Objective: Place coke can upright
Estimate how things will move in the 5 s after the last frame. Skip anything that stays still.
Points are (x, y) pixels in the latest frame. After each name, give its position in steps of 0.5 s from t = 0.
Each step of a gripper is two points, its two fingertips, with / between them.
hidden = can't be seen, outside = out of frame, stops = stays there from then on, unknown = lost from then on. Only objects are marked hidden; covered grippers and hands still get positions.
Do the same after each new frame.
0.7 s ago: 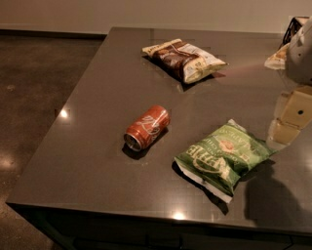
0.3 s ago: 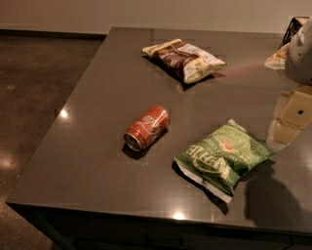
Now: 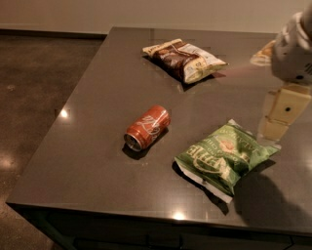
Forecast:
red coke can: (147, 128) (147, 128) (147, 128) (147, 128) (147, 128) (147, 128) (147, 129) (144, 125) (138, 112) (132, 99) (132, 90)
robot gripper: (265, 143)/(253, 62) (228, 139)/(204, 62) (205, 139)/(171, 70) (188, 142)/(146, 82) (171, 145)/(120, 94) (163, 145)/(124, 107) (155, 146)/(128, 120) (146, 142)/(129, 123) (136, 126)/(123, 108) (127, 111)/(117, 94) (122, 98)/(118, 82)

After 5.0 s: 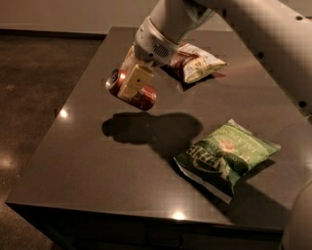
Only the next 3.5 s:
red coke can: (132, 90) (139, 83) (146, 80) (153, 79) (159, 78) (160, 80) (161, 81) (162, 83)
robot gripper: (122, 98)/(118, 82) (129, 87)/(128, 73) (137, 81)/(137, 69) (145, 79)/(146, 67) (153, 76)/(156, 65) (153, 80)/(158, 63) (153, 84)/(161, 62) (154, 87)/(163, 61)

